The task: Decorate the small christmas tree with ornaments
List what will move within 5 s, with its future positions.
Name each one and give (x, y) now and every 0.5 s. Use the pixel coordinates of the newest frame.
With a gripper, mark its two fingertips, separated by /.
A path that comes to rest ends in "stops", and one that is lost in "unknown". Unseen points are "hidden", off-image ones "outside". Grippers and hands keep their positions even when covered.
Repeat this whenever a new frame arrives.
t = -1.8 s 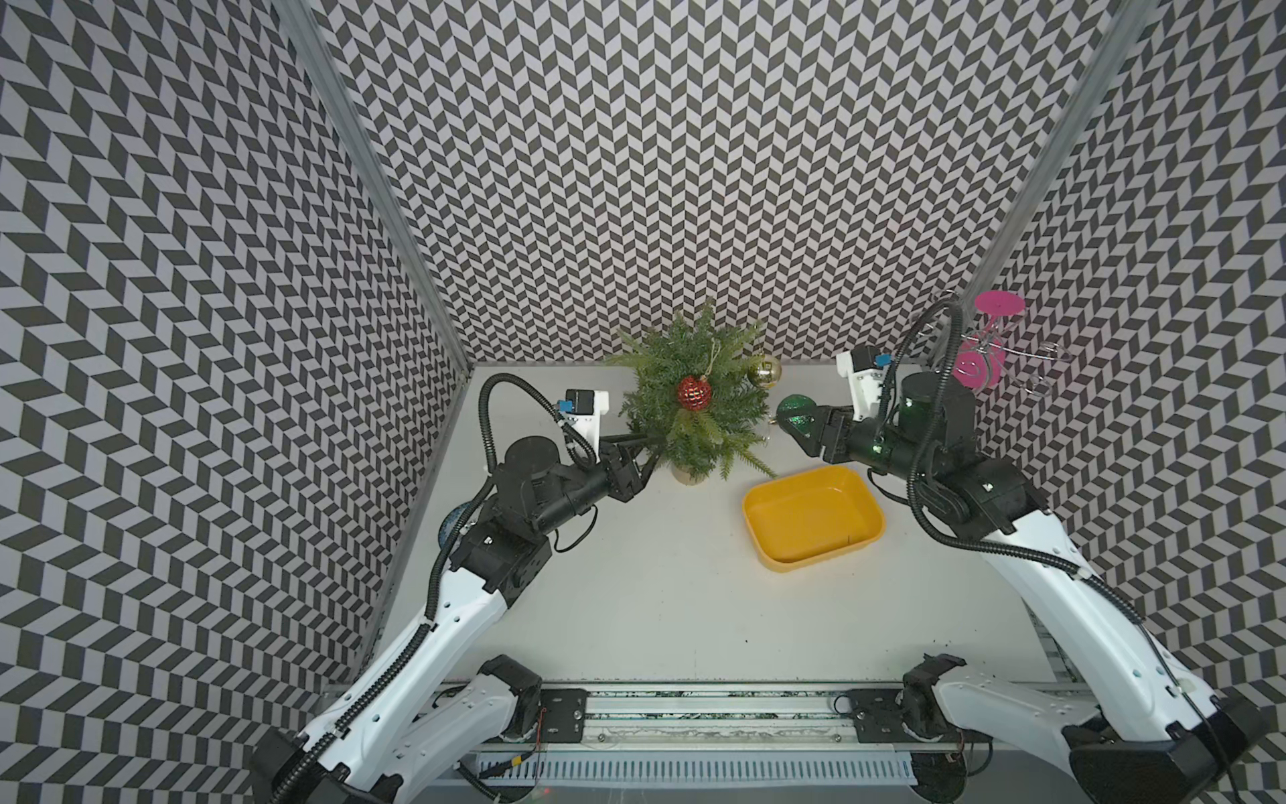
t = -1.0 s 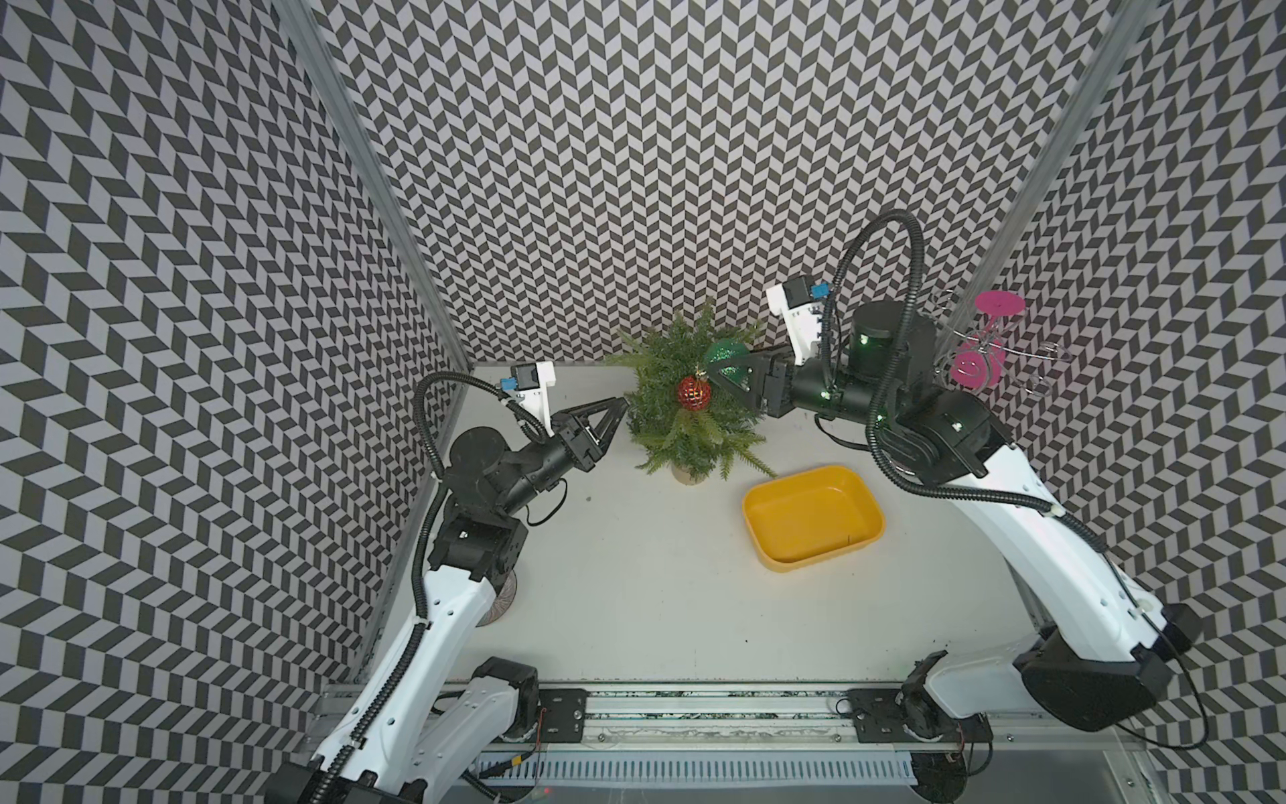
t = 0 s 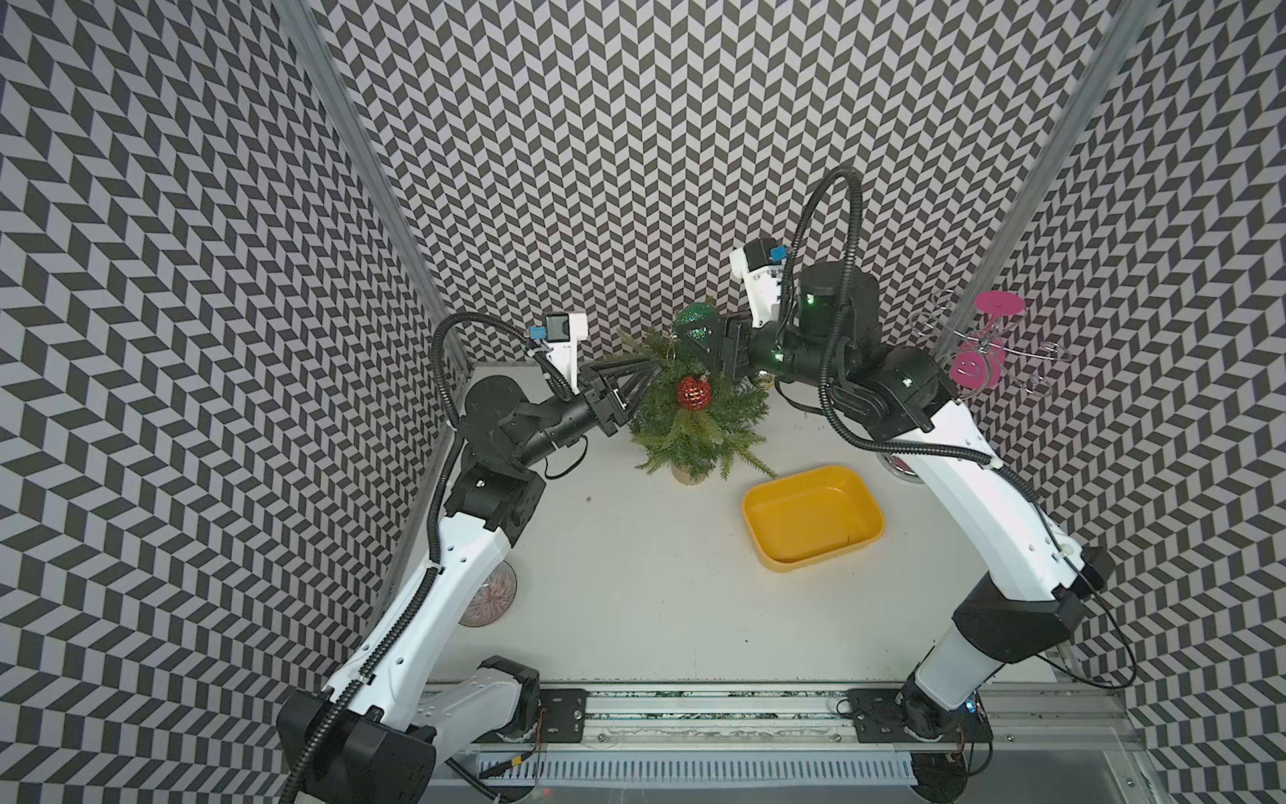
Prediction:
green glitter ball ornament: (697, 326) (697, 325) (697, 322) (699, 313) (705, 287) (699, 283) (696, 293) stops
robot's right gripper: (680, 330)/(707, 324) (679, 330)/(706, 324) (681, 328)/(709, 322) (683, 314)/(713, 308) (688, 286)/(721, 282) (679, 286)/(712, 281) (677, 298)/(710, 292) stops

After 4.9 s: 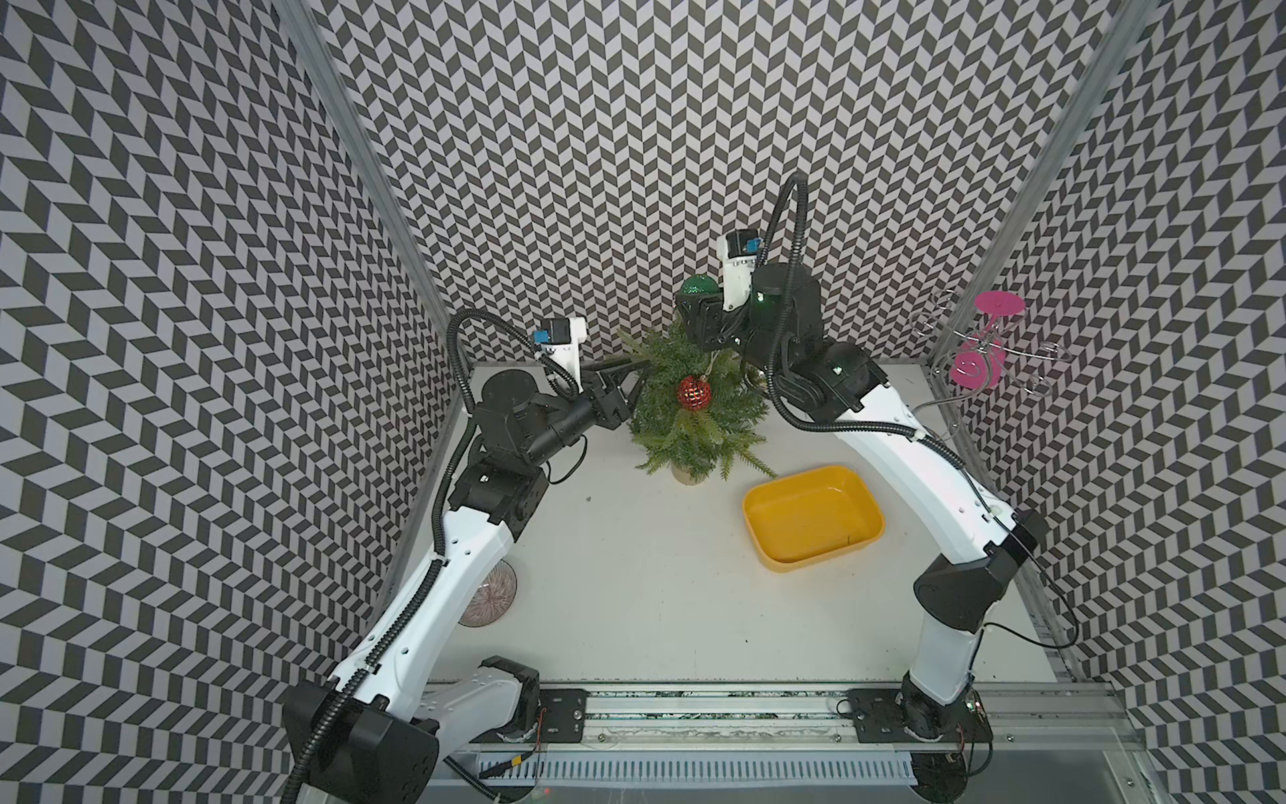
green glitter ball ornament: (697, 297) (694, 299) (688, 301) (676, 311) (672, 325) (670, 349) (669, 360) (674, 368) (675, 375) (665, 376) (659, 373)
robot's right gripper: (681, 297)/(713, 292) (676, 298)/(709, 293) (671, 302)/(703, 295) (657, 315)/(687, 305) (652, 332)/(682, 319) (655, 342)/(688, 325) (654, 350)/(689, 332) (656, 348)/(696, 331) (662, 366)/(703, 350) (651, 377)/(691, 360) (638, 383)/(674, 365)

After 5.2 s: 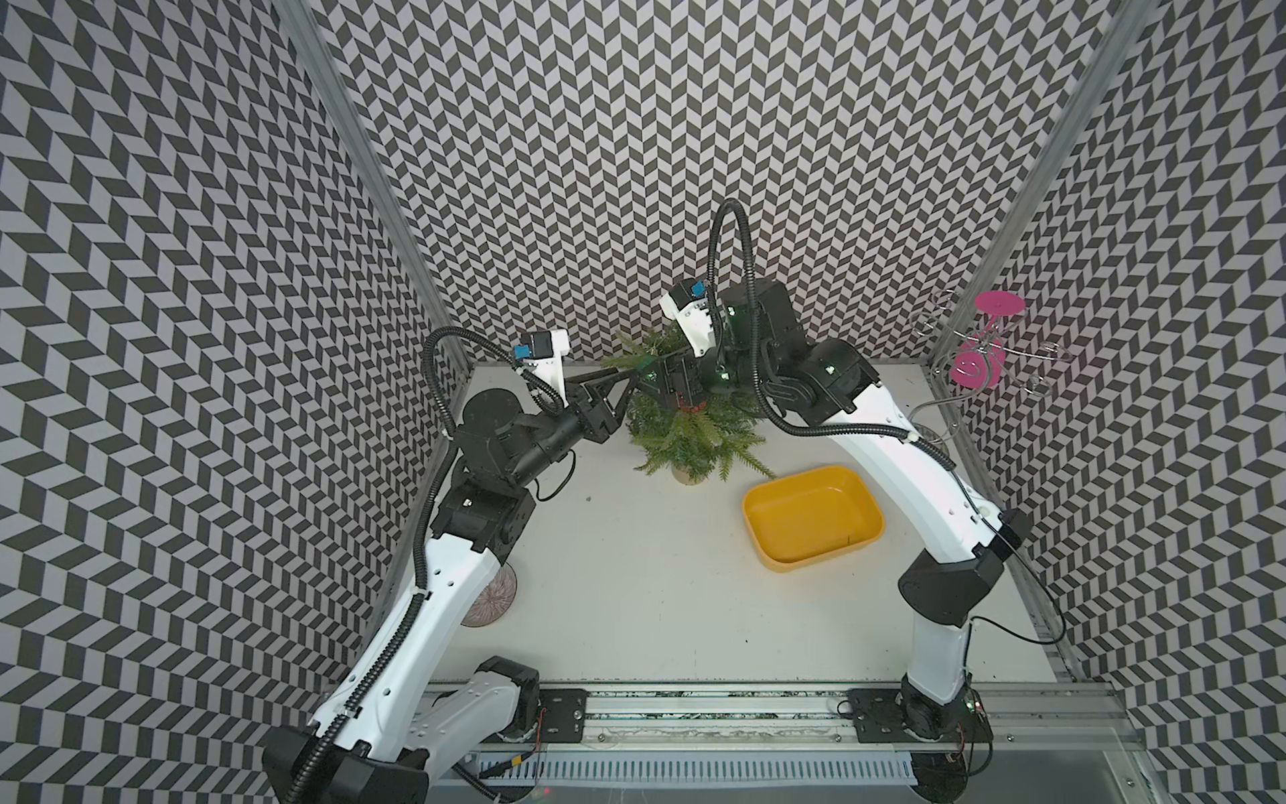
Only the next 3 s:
robot's left gripper: (618, 371)/(637, 373) (617, 373)/(636, 375) (619, 376)/(638, 377) (598, 397)/(639, 397) (564, 465)/(610, 456) (496, 488)/(544, 471) (510, 470)/(559, 463)
robot's right gripper: (632, 381)/(667, 364) (637, 378)/(671, 362) (682, 369)/(717, 352) (787, 402)/(832, 390) (832, 451)/(885, 454) (876, 471)/(931, 492) (868, 471)/(923, 485)

